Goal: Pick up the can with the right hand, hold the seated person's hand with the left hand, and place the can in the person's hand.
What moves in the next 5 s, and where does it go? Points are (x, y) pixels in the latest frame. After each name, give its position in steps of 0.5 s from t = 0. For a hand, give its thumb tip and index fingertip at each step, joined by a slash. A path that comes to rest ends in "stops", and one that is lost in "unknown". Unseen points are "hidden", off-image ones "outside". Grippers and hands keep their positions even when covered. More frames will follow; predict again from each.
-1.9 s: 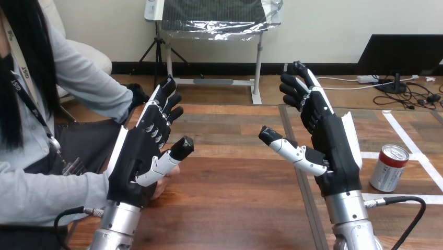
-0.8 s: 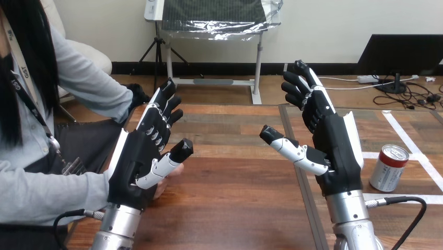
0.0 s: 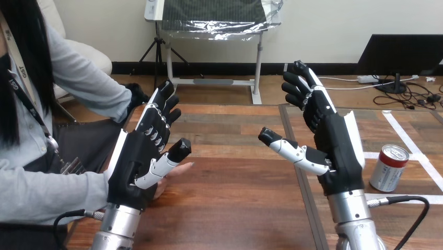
left robot hand: (186, 144)/(169, 84) (185, 144)/(167, 83) (183, 142)/(166, 83) (182, 141)/(164, 83) (180, 140)/(162, 82) (179, 140)/(160, 81) (178, 140)/(159, 81) (175, 139)/(156, 80) (172, 138)/(153, 79) (169, 136)/(150, 78) (168, 134)/(149, 77)
right robot hand: (262, 134)/(298, 64) (270, 133)/(307, 59) (305, 113)/(350, 41) (340, 94)/(393, 23) (364, 85)/(421, 22) (381, 85)/(440, 31) (385, 87)/(442, 38) (390, 96)/(442, 57) (396, 106)/(442, 75) (397, 118)/(442, 94) (391, 131)/(438, 111)
person's hand: (178, 162)/(193, 164) (177, 161)/(190, 163) (176, 161)/(189, 163) (175, 160)/(187, 164) (175, 160)/(184, 165) (176, 160)/(180, 167) (179, 160)/(176, 170) stops

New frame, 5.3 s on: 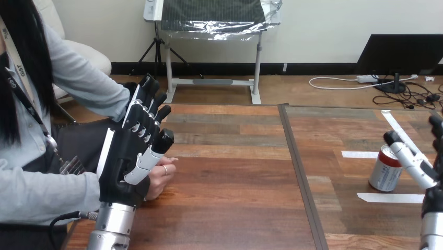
right robot hand: (388, 136)/(434, 119) (378, 145)/(431, 122) (371, 153)/(423, 133) (367, 161)/(418, 144) (363, 164)/(414, 147) (361, 169)/(410, 153) (361, 171)/(409, 156) (362, 171)/(411, 156) (362, 169)/(411, 155) (363, 166)/(411, 154) (365, 165)/(413, 153)

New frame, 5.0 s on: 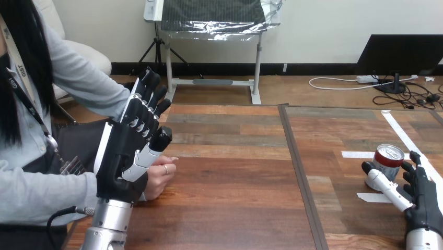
silver and red can: (385, 168) (385, 168) (385, 168) (384, 168) (383, 169) (382, 169) (376, 171) (372, 172) (372, 171) (373, 168) (374, 165)
right robot hand: (365, 165)/(413, 153) (365, 165)/(412, 153) (365, 164)/(412, 152) (365, 164)/(410, 151) (364, 164)/(405, 151) (364, 164)/(401, 151) (363, 165)/(394, 153) (362, 165)/(392, 157) (363, 163)/(393, 157) (364, 161)/(394, 155) (364, 158)/(396, 152)

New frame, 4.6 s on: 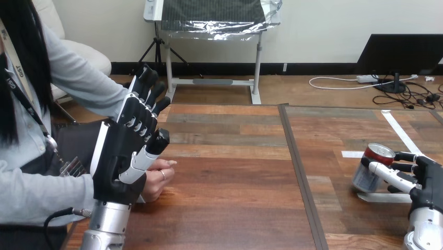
silver and red can: (373, 168) (374, 165) (375, 158) (374, 151) (369, 145) (360, 138) (351, 133) (345, 132) (344, 130) (342, 128) (341, 126)
left robot hand: (163, 133)/(145, 65) (164, 134)/(148, 67) (166, 136)/(150, 69) (181, 145)/(160, 77) (197, 157)/(172, 83) (196, 161)/(179, 84) (194, 165)/(185, 85) (190, 167)/(187, 88) (187, 174)/(193, 99) (180, 182)/(195, 110) (163, 199)/(178, 133)
right robot hand: (364, 160)/(395, 155) (365, 158)/(396, 152) (365, 152)/(397, 145) (364, 146)/(396, 137) (359, 142)/(391, 130) (350, 136)/(382, 122) (342, 132)/(373, 116) (335, 132)/(367, 115) (334, 131)/(365, 111) (332, 129)/(364, 108) (332, 128)/(363, 106)
person's hand: (176, 162)/(173, 173) (176, 161)/(173, 173) (176, 159)/(173, 172) (177, 162)/(173, 175) (179, 167)/(175, 178) (181, 169)/(178, 178) (183, 171)/(181, 178) (186, 171)/(182, 179) (192, 173)/(186, 182) (196, 177)/(188, 184) (196, 177)/(188, 186)

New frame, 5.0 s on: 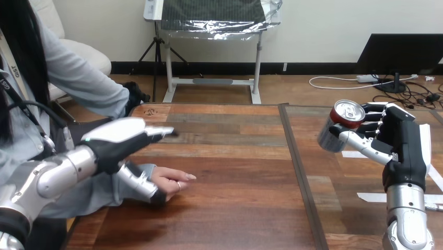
silver and red can: (341, 126) (341, 125) (339, 122) (339, 123) (338, 124) (338, 125) (337, 125) (334, 126) (327, 124) (317, 126) (312, 130)
left robot hand: (163, 199)/(178, 133) (150, 212)/(162, 149) (138, 219)/(149, 158) (135, 215)/(146, 157) (131, 211)/(142, 157) (127, 206)/(139, 156) (125, 205)/(140, 159) (127, 203)/(140, 158) (130, 202)/(142, 157) (137, 202)/(147, 156) (141, 202)/(150, 156)
right robot hand: (332, 128)/(363, 106) (332, 127)/(363, 105) (330, 125)/(361, 102) (330, 126)/(360, 103) (330, 128)/(360, 104) (330, 129)/(359, 105) (329, 130)/(359, 105) (325, 130)/(355, 105) (318, 129)/(348, 103) (308, 131)/(337, 103) (303, 136)/(331, 108)
person's hand: (196, 177)/(188, 186) (196, 178)/(188, 186) (195, 179)/(187, 187) (199, 180)/(190, 188) (203, 182)/(194, 189) (206, 184)/(197, 190) (208, 184)/(199, 190) (209, 183)/(200, 190) (209, 182)/(201, 190) stops

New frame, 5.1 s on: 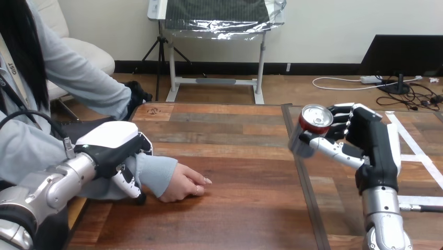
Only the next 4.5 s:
silver and red can: (311, 131) (306, 142) (300, 149) (295, 151) (290, 152) (286, 153) (284, 154) (282, 154) (276, 155) (263, 157)
left robot hand: (142, 202)/(150, 156) (143, 201)/(151, 156) (144, 200)/(151, 156) (147, 200)/(154, 157) (150, 199)/(157, 155) (154, 197)/(161, 153) (157, 196)/(164, 151) (160, 192)/(167, 147) (164, 188)/(170, 143) (169, 186)/(175, 140)
right robot hand: (302, 137)/(330, 109) (298, 147)/(324, 121) (293, 152)/(318, 127) (288, 155)/(311, 129) (284, 156)/(306, 130) (280, 157)/(301, 131) (278, 157)/(299, 132) (276, 158)/(297, 131) (271, 158)/(291, 131) (259, 161)/(277, 132)
person's hand: (212, 182)/(204, 190) (211, 182)/(205, 190) (211, 179)/(205, 190) (216, 166)/(219, 187) (219, 157)/(230, 188) (221, 151)/(239, 189) (223, 148)/(245, 189) (227, 144)/(249, 185) (231, 141)/(253, 181) (235, 139)/(259, 180)

